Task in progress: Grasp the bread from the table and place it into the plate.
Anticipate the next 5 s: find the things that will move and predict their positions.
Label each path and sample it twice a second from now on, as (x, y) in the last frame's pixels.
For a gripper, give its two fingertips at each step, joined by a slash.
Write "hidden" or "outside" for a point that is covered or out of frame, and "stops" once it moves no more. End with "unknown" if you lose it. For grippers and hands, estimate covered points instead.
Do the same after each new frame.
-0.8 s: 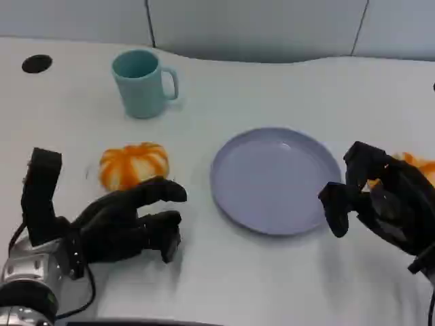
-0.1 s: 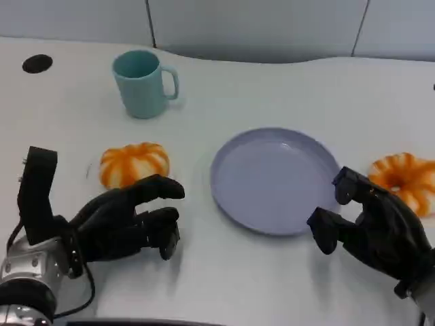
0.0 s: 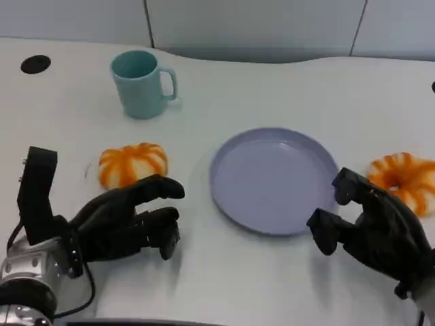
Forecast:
orange striped bread: (135, 168) (135, 168) (135, 168) (135, 168) (136, 168) (140, 168) (119, 171) (96, 165) (122, 110) (176, 95) (231, 155)
left gripper: (176, 215)/(181, 194) (177, 210)/(189, 179) (156, 205)/(188, 92) (142, 196)/(163, 115) (135, 187)/(148, 128) (140, 184)/(153, 127) (126, 188)/(154, 127) (107, 178)/(143, 110) (138, 126)/(166, 70) (195, 110)/(219, 56) (262, 124)/(308, 72)
right gripper: (328, 252)/(342, 202) (330, 251)/(343, 200) (331, 250)/(345, 200) (328, 250)/(341, 200) (327, 249)/(340, 199) (327, 248)/(341, 198) (332, 242)/(348, 191) (336, 236)/(355, 186) (337, 234)/(356, 184) (332, 234)/(351, 184) (323, 238)/(341, 187)

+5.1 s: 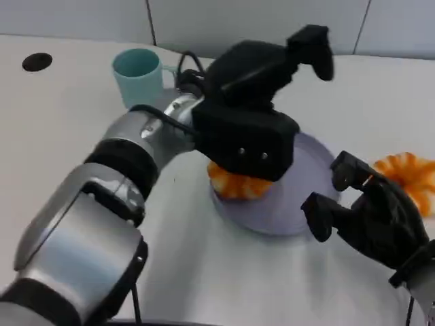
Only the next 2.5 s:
orange striped bread: (241, 170) (260, 160) (271, 153) stops
left gripper: (275, 128)/(327, 76) (278, 130)/(316, 57) (232, 119)/(269, 46) (119, 103)/(188, 73) (88, 140)/(167, 127) (97, 152)/(173, 144)
right gripper: (322, 239)/(338, 188) (322, 239)/(338, 189) (324, 238)/(341, 188) (330, 235)/(347, 186) (337, 235)/(354, 186) (340, 236)/(357, 187)

